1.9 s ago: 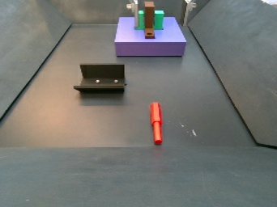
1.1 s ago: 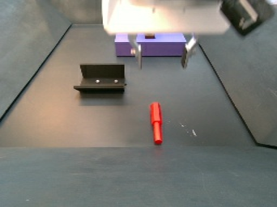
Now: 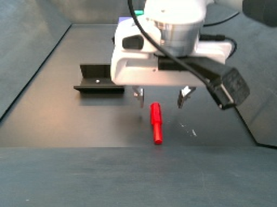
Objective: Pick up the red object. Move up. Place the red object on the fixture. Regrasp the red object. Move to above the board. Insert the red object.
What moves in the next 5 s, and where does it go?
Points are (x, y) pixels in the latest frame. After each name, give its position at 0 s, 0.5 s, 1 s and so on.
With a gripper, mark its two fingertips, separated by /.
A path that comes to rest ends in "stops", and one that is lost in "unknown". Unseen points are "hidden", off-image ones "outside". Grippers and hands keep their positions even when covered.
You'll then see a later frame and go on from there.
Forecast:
red peg: (156, 121) (156, 121) (156, 121) (161, 122) (164, 122) (165, 122) (163, 120) (164, 102) (138, 71) (128, 63) (117, 56)
gripper: (141, 104)/(176, 105) (139, 111)/(173, 112) (138, 111)/(173, 112) (149, 112)/(164, 113) (153, 111)/(168, 112) (154, 111)/(169, 111) (152, 109)/(167, 109) (152, 92)/(169, 93) (128, 63)/(144, 64) (110, 49)/(126, 51) (99, 40)/(115, 43)

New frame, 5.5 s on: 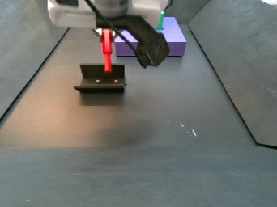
red peg: (107, 48) (106, 57) (104, 66) stops
gripper: (97, 39)/(112, 40) (94, 50)/(108, 51) (96, 54)/(110, 56) (86, 49)/(117, 53) (85, 43)/(117, 48) (84, 41)/(116, 44) (79, 40)/(112, 44) (82, 37)/(115, 41) (84, 43)/(116, 47) (85, 47)/(117, 51) (88, 52)/(118, 56)

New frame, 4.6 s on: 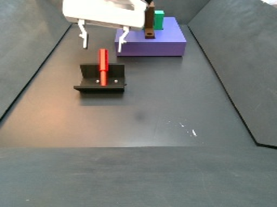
red peg: (103, 66) (103, 66) (103, 66) (104, 66) (104, 66) (100, 50) (94, 19) hidden hidden hidden hidden
gripper: (86, 48)/(117, 52) (88, 53)/(118, 57) (96, 56)/(110, 58) (95, 55)/(109, 57) (97, 55)/(111, 57) (96, 53)/(110, 55) outside outside outside outside outside

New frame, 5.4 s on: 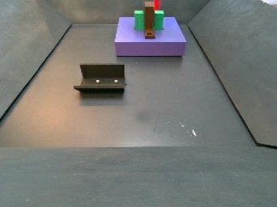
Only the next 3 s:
red peg: (157, 1) (151, 12) (149, 16) (149, 19) (151, 22) (152, 23) (151, 28)
gripper: outside (144, 1)/(156, 1) (144, 6)/(156, 6) (142, 11)/(153, 11) (144, 14)/(155, 14) (145, 14)/(157, 14) (144, 20)/(155, 20)

